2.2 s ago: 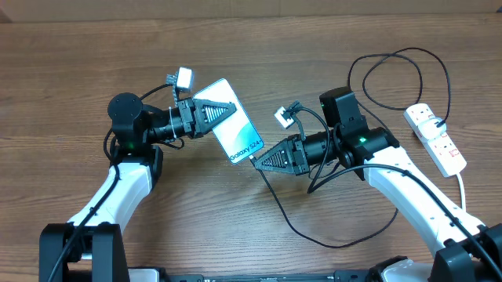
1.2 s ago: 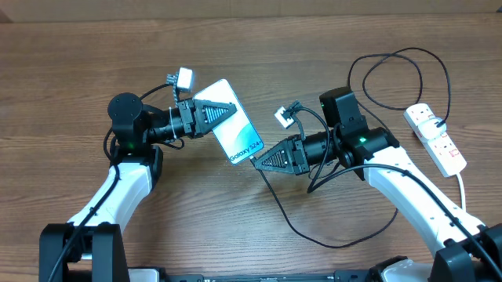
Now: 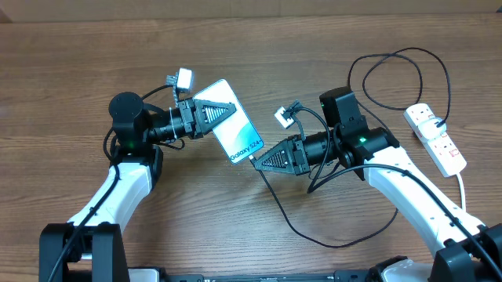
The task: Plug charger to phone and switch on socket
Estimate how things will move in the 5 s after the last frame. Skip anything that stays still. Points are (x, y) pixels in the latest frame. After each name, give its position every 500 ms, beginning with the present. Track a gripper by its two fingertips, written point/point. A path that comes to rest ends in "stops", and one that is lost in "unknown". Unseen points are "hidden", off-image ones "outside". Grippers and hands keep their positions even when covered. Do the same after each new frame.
robot's left gripper: (234, 110)/(234, 110) (234, 110)/(234, 110) (234, 110)/(234, 110) (234, 110)/(234, 110) (235, 110)/(235, 110) (238, 112)/(238, 112) (239, 110)/(239, 110) (234, 112)/(234, 112) (225, 104)/(225, 104) (228, 105)/(228, 105) (229, 109)/(229, 109)

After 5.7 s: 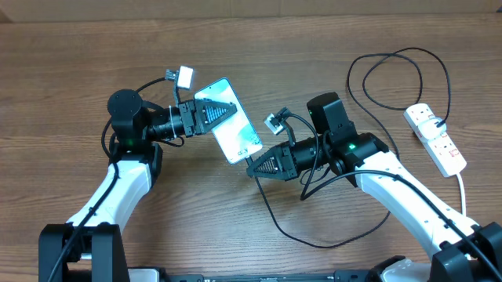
Galaxy smartphone: (228, 121) (229, 124) (233, 128) (239, 143) (244, 160) (244, 140) (246, 131) (248, 140) (247, 150) (247, 151) (249, 154)
black charger cable plug: (249, 161) (249, 164) (252, 170) (256, 182) (261, 196) (255, 178) (248, 169) (246, 175) (247, 184) stops
robot's left gripper: (236, 111)/(236, 111) (236, 115)/(237, 115) (242, 118)/(242, 118) (248, 130)/(248, 130) (247, 152)/(247, 152) (245, 152)/(245, 152) (252, 117)/(252, 117) (255, 129)/(255, 129) (254, 143)/(254, 143) (252, 145)/(252, 145) (256, 147)/(256, 147)
robot's right gripper: (249, 169)/(249, 169) (249, 172)/(249, 172) (248, 172)/(249, 172) (249, 170)/(255, 167) (293, 137)/(308, 138) (300, 145)/(317, 147) (300, 147)/(317, 150) (301, 148)/(320, 150) (303, 152)/(330, 155) (310, 152)/(340, 154) (311, 152)/(342, 154)

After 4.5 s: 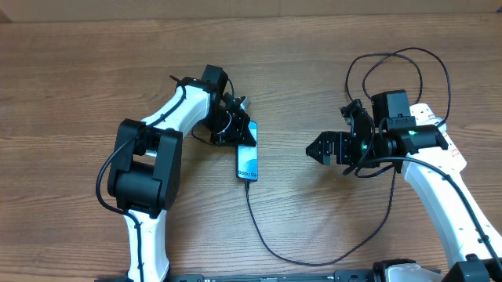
robot's left gripper: (252, 145)/(252, 145) (256, 147)/(256, 147) (254, 148)/(257, 147) (249, 150)/(255, 148) (245, 149)/(254, 147) (242, 149)/(253, 146) (228, 146)/(246, 143) (185, 133)/(220, 129) (138, 129)/(191, 122) (120, 200)/(175, 191) (112, 183)/(163, 163)

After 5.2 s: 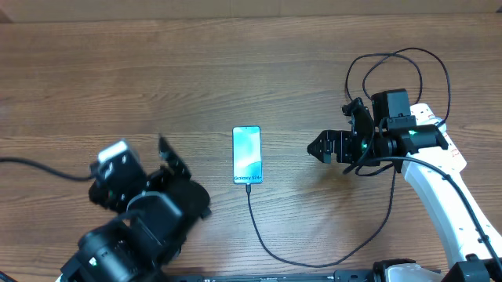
robot's left gripper: (110, 165)/(158, 140) (111, 127)/(165, 119) (64, 170)/(125, 162) (43, 218)/(103, 200) (44, 219)/(103, 199) (46, 226)/(105, 207) (46, 233)/(105, 215) (30, 253)/(87, 222) stops
robot's right gripper: (311, 150)/(342, 152) (315, 149)/(347, 151) (355, 137)/(395, 150) (399, 117)/(439, 143) (452, 126)/(452, 126) (476, 130)/(476, 130) (458, 133)/(458, 133) (465, 132)/(465, 132) (459, 130)/(459, 130) (453, 126)/(453, 126) (450, 131)/(450, 131)

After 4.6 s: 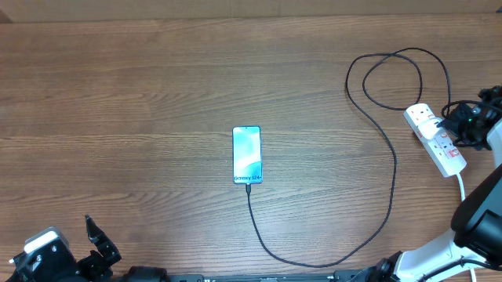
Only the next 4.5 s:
robot's left gripper: (29, 254)/(86, 222) (29, 254)/(86, 222) (29, 254)/(86, 222) (29, 254)/(86, 222) (29, 254)/(86, 222) (29, 254)/(86, 222) outside/(77, 255) outside/(83, 265) stops
robot's right gripper: (451, 126)/(451, 126) (447, 134)/(447, 134) (446, 134)/(446, 134) (444, 137)/(444, 137) (445, 146)/(445, 146) (477, 129)/(477, 129) (473, 99)/(473, 99) outside outside outside

